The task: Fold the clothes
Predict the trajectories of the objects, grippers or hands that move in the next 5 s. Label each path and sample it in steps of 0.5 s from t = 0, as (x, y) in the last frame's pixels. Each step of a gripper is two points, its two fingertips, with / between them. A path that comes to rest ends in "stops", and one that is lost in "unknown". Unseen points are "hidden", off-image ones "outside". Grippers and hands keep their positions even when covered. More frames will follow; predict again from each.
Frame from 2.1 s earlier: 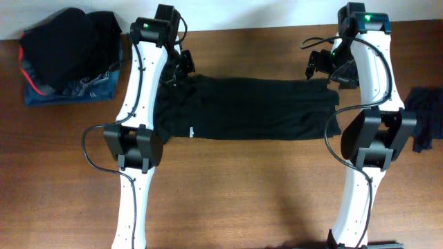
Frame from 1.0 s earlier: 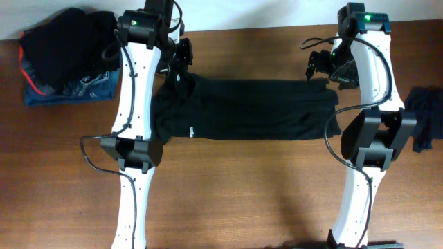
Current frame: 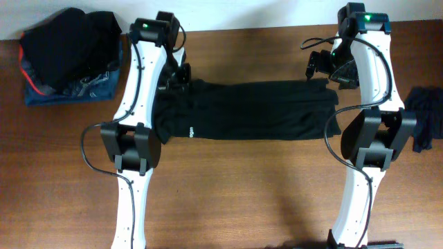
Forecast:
robot's left gripper: (181, 93)/(181, 93) (171, 105)/(175, 105) (153, 100)/(184, 101) (177, 70)/(187, 70) (198, 103)/(198, 103) (173, 111)/(174, 111) (170, 115)/(170, 115) (172, 105)/(179, 104) (183, 102)/(191, 101) (183, 105)/(192, 104) (183, 108)/(192, 107)
robot's right gripper: (308, 78)/(338, 87) (308, 77)/(338, 87) (308, 76)/(338, 85) (308, 75)/(338, 84) (308, 75)/(338, 84) (308, 75)/(338, 84) (308, 73)/(338, 84) (305, 85)/(333, 95) (302, 91)/(330, 102) (307, 90)/(324, 97) (314, 92)/(318, 94)

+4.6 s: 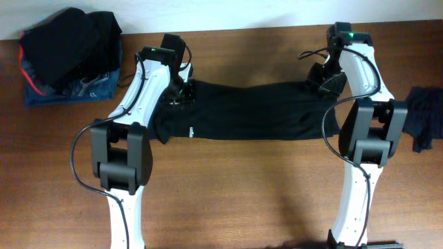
robot's left gripper: (184, 106)/(192, 105) (183, 108)/(192, 107) (183, 108)/(192, 107) (183, 108)/(192, 107) (183, 108)/(192, 107) (183, 108)/(192, 107) (182, 108)/(193, 107) (190, 101)/(200, 100) (205, 105)/(227, 106) (210, 113)/(237, 116) (211, 113)/(238, 116)
robot's right gripper: (308, 89)/(323, 97) (316, 93)/(317, 93) (318, 103)/(319, 103) (322, 98)/(323, 98) (328, 99)/(328, 99) (329, 102)/(330, 102) (324, 101)/(338, 107) (316, 90)/(345, 103) (318, 93)/(349, 100) (316, 113)/(344, 118) (307, 112)/(332, 114)

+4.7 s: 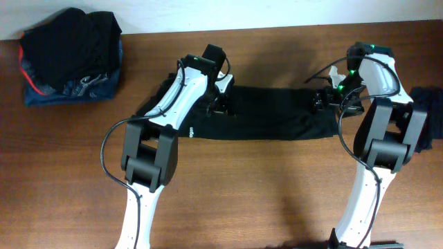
black shirt with white lettering: (241, 112) (240, 112) (240, 112) (239, 112) (241, 112) (255, 111) (268, 110) (262, 108) (255, 106) stops
robot's left gripper: (211, 113)/(238, 116) (211, 113)/(238, 116) (211, 114)/(238, 117) (211, 113)/(239, 116) (211, 113)/(239, 116) (213, 114)/(240, 117) (213, 114)/(240, 117) (233, 117)/(255, 120) (216, 117)/(238, 117) (214, 119)/(236, 119) (210, 119)/(233, 121)
robot's right gripper: (312, 113)/(339, 116) (310, 112)/(334, 114) (316, 114)/(335, 118) (306, 114)/(318, 118) (313, 118)/(313, 118) (333, 116)/(334, 116) (361, 109)/(362, 110) (336, 97)/(337, 98) (279, 94)/(310, 95) (288, 84)/(320, 88) (314, 89)/(315, 89)

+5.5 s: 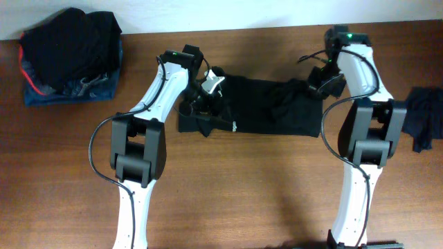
robot's left gripper: (210, 118)/(232, 121) (210, 118)/(233, 121) (210, 119)/(233, 121) (210, 118)/(233, 121) (210, 118)/(233, 120) (210, 117)/(233, 120) (210, 117)/(233, 120) (213, 113)/(236, 114) (165, 89)/(193, 87) (177, 120)/(196, 110) (183, 121)/(201, 110)
robot's right gripper: (313, 99)/(313, 99) (297, 97)/(297, 97) (284, 89)/(284, 89) (273, 98)/(273, 98) (289, 108)/(289, 108) (289, 125)/(289, 125) (295, 134)/(295, 134) (280, 103)/(309, 108) (297, 94)/(326, 104) (315, 92)/(343, 106) (330, 96)/(358, 112)

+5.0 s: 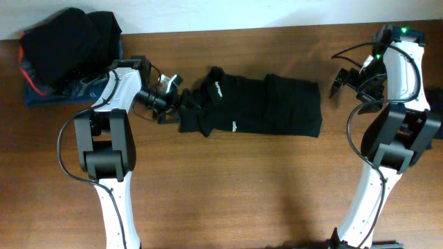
black shirt with white lettering: (253, 105) (256, 104) (260, 103) (255, 103) (250, 104) (210, 105) (204, 102) (215, 104) (226, 106) (233, 107) (233, 107)
robot's left gripper: (183, 121)/(201, 110) (184, 117)/(204, 105) (208, 114)/(227, 104) (217, 115)/(217, 114) (201, 116)/(201, 116) (156, 113)/(157, 113) (159, 99)/(160, 98) (192, 102)/(193, 103) (228, 108)/(229, 108) (231, 108)/(251, 120) (222, 105)/(247, 118)
robot's right gripper: (330, 96)/(358, 112) (330, 99)/(357, 114) (330, 100)/(357, 115) (330, 100)/(357, 116) (330, 101)/(358, 116) (330, 100)/(358, 116) (330, 100)/(358, 116) (330, 100)/(358, 116) (330, 100)/(357, 116) (323, 100)/(351, 114) (316, 96)/(342, 111)

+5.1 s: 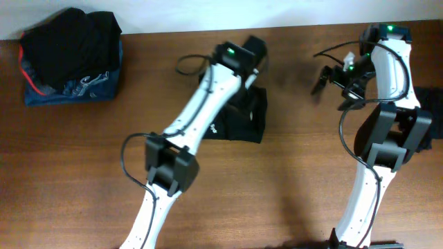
robot's left gripper: (215, 98)/(241, 109) (157, 88)/(186, 85) (184, 113)/(211, 112) (189, 119)/(215, 118) (189, 120)/(215, 118) (189, 120)/(216, 118) (189, 120)/(216, 118) (189, 120)/(216, 118) (189, 120)/(216, 118) (189, 120)/(216, 118) (185, 122)/(213, 123)
robot's right gripper: (310, 93)/(335, 108) (253, 79)/(276, 85) (230, 87)/(255, 87) (236, 94)/(262, 93) (260, 101)/(286, 96) (253, 107)/(277, 97) (251, 108)/(273, 97) (252, 100)/(266, 92) (251, 98)/(262, 92) (255, 92)/(256, 92) (265, 93)/(265, 93)

